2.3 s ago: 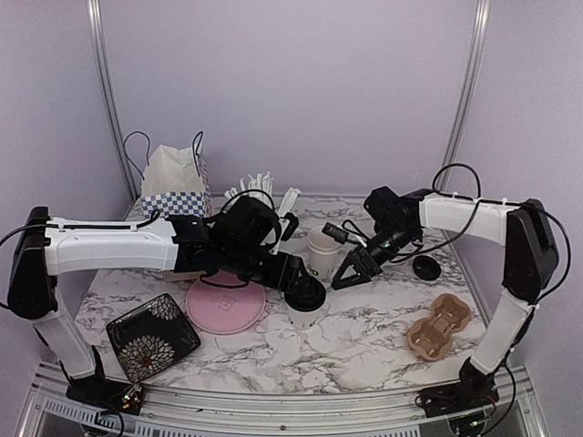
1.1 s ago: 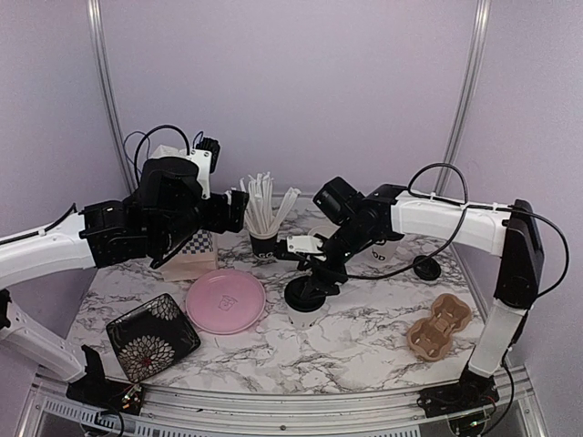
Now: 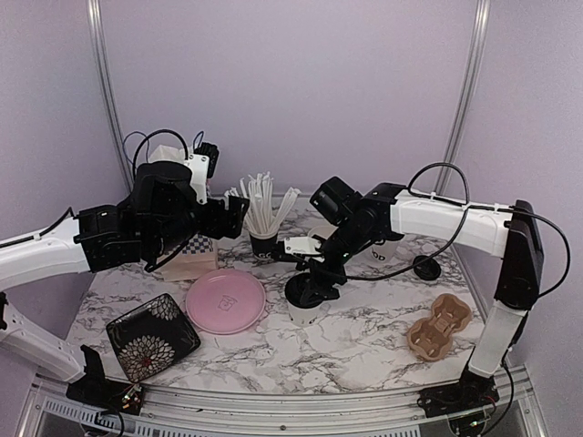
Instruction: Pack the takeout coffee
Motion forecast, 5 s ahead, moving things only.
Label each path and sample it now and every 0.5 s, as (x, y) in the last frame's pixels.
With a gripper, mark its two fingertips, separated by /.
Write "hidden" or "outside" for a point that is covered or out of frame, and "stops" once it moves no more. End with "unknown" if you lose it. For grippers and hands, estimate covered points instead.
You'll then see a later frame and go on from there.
white coffee cup with black lid: (304, 300) (304, 300) (308, 300) (342, 284) (377, 266) (382, 265) stops
blue checkered paper bag: (179, 215) (179, 215) (179, 215) (179, 215) (179, 215) (179, 215) (179, 215) (179, 215) (179, 210) (171, 183) (216, 206)
robot's left gripper: (206, 195)/(248, 203) (208, 198)/(249, 207) (209, 199)/(250, 208) (211, 199)/(252, 209) (214, 196)/(255, 206) (200, 180)/(238, 188) (103, 152)/(134, 145) (121, 178)/(143, 170) (145, 174)/(150, 171) (149, 137)/(149, 136) (158, 79)/(158, 79)
robot's right gripper: (303, 303)/(299, 270) (304, 301)/(302, 271) (306, 302)/(305, 277) (343, 281)/(347, 259) (384, 256)/(394, 240) (377, 256)/(393, 238) (383, 237)/(401, 219) (388, 238)/(406, 218) (387, 244)/(404, 225) (391, 236)/(411, 216) (398, 234)/(418, 215)

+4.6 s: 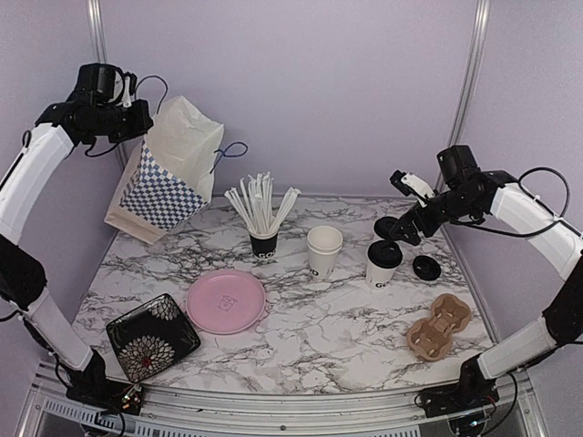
blue checkered paper bag: (167, 172) (229, 214) (282, 266) (292, 318) (302, 319) (306, 316) stops
robot's left gripper: (152, 123)/(153, 123) (170, 93)/(170, 93) (261, 201)/(261, 201) (282, 240)/(282, 240) (298, 255)/(298, 255) (303, 241)/(305, 242) (297, 238)/(306, 242) (276, 240)/(286, 250) (273, 243)/(283, 253) (271, 245)/(281, 255) (269, 249)/(278, 258)
robot's right gripper: (392, 234)/(412, 214) (399, 235)/(419, 215) (437, 251)/(450, 238) (436, 307)/(437, 299) (424, 333)/(423, 327) (416, 322)/(416, 316) (420, 317)/(420, 304) (436, 324)/(435, 307) (434, 326)/(433, 311) (432, 324)/(431, 312) (432, 325)/(431, 316)

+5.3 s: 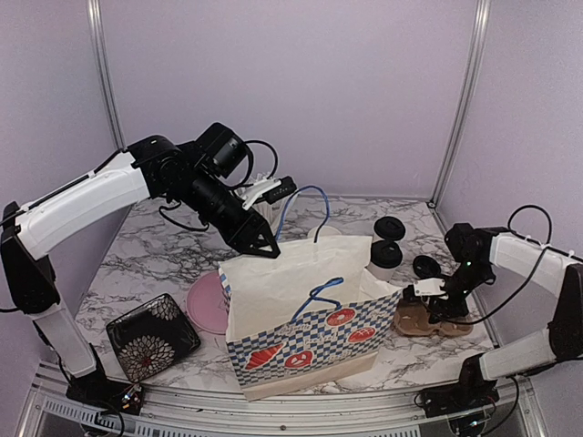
blue checkered paper bag: (305, 315) (316, 309) (330, 304) (343, 301) stops
brown cardboard cup carrier: (432, 318) (422, 232) (402, 185) (366, 199) (335, 242) (328, 270) (330, 299) (334, 315) (335, 320) hidden hidden
robot's left gripper: (271, 249)/(277, 255) (295, 239)/(295, 240) (315, 233)/(315, 233) (327, 231)/(329, 232) (279, 200)/(295, 208) (222, 191)/(241, 199) (211, 190)/(233, 196) (211, 191)/(233, 197) (229, 203)/(246, 210) (284, 207)/(298, 224) (313, 229)/(322, 240)
robot's right gripper: (431, 320)/(430, 312) (421, 248)/(421, 239) (423, 173)/(420, 160) (369, 215)/(362, 203) (345, 247)/(340, 236) (333, 275)/(329, 264) (340, 313)/(336, 304) (345, 331)/(341, 322) (344, 329)/(337, 310) (357, 268)/(349, 238) (399, 200)/(402, 178)

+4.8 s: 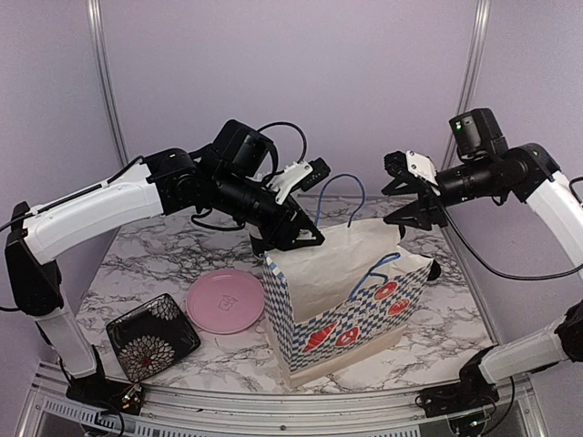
white coffee cup with black lid: hidden hidden (383, 265) (383, 265) (383, 265) (383, 265) (383, 265) (383, 265) (383, 266) (391, 195) (396, 157)
blue checkered paper bag: (342, 300) (339, 302) (326, 308) (304, 314) (300, 316) (300, 316) (300, 316) (300, 316) (299, 318) (331, 309) (342, 295)
robot's left gripper: (310, 226)/(321, 241) (314, 244)/(315, 246) (289, 256)/(290, 257) (268, 257)/(269, 257) (268, 257)/(268, 257) (268, 257)/(269, 257) (269, 258)/(269, 258) (269, 258)/(269, 258) (272, 261)/(272, 262) (306, 248)/(306, 248) (311, 228)/(312, 229)
robot's right gripper: (385, 219)/(384, 193) (404, 192)/(418, 165) (398, 216)/(407, 203) (389, 240)/(395, 222) (385, 256)/(391, 238) (385, 258)/(390, 240) (386, 259)/(392, 238) (382, 261)/(388, 242) (383, 262)/(388, 245) (397, 195)/(406, 173) (413, 165)/(418, 137)

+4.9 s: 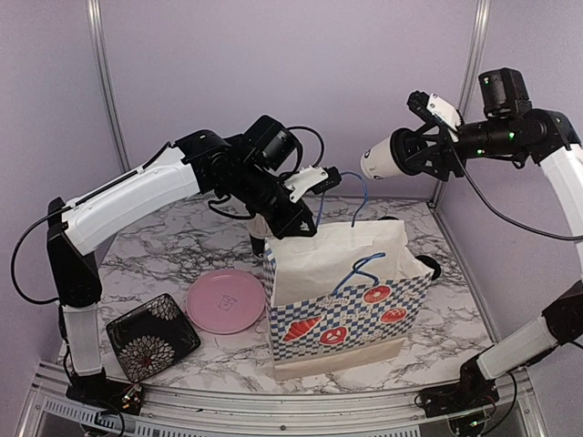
white coffee cup with black lid: (393, 155) (407, 169) (382, 202) (357, 235) (362, 259) (383, 281) (389, 299) (383, 295) (377, 298) (383, 305) (379, 305)
blue checkered paper bag: (343, 298) (339, 284) (339, 282) (340, 281) (343, 282) (350, 288) (357, 301) (362, 315) (363, 312) (364, 319) (365, 320)
brown cardboard cup carrier: hidden hidden hidden hidden hidden (344, 306) (351, 311) (355, 310) (348, 316) stops
robot's left gripper: (312, 233)/(313, 234) (312, 223)/(312, 223) (312, 223)/(312, 224) (315, 220)/(315, 220) (313, 219)/(321, 228) (301, 171)/(318, 194) (292, 211)/(310, 226) (304, 231)/(319, 245) (311, 240)/(324, 253) (316, 244)/(328, 256) (317, 249)/(328, 261)
robot's right gripper: (407, 163)/(415, 137) (434, 183)/(433, 147) (412, 214)/(408, 181) (364, 246)/(357, 217) (375, 258)/(368, 226) (398, 287)/(387, 254) (408, 310)/(395, 276) (405, 307)/(392, 275) (399, 313)/(386, 283) (406, 320)/(390, 293) (401, 316)/(386, 290)

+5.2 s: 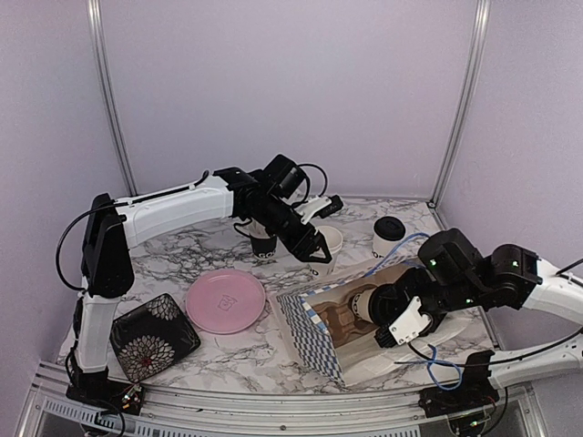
white coffee cup with black lid: (377, 305) (375, 304) (369, 303) (360, 301) hidden hidden hidden hidden hidden hidden hidden
blue checkered paper bag: (365, 320) (364, 318) (359, 311) (343, 298) (340, 305) (338, 311) (338, 310) (340, 312) (341, 312) (344, 313) (346, 315)
brown cardboard cup carrier: (345, 317) (343, 315) (336, 315) (324, 317) hidden hidden hidden hidden hidden hidden hidden
robot's left gripper: (317, 250)/(329, 262) (317, 250)/(328, 262) (315, 250)/(325, 261) (298, 245)/(310, 255) (294, 247)/(304, 256) (304, 262)/(313, 271) (303, 263)/(312, 271) (294, 266)/(304, 276) (270, 210)/(283, 225) (293, 229)/(302, 252) (308, 244)/(311, 252)
robot's right gripper: (399, 319)/(383, 294) (396, 319)/(381, 293) (388, 319)/(372, 294) (373, 315)/(357, 288) (374, 323)/(357, 296) (373, 332)/(356, 307) (369, 332)/(355, 307) (373, 338)/(357, 314) (375, 334)/(360, 310) (371, 325)/(353, 296) (376, 311)/(356, 273)

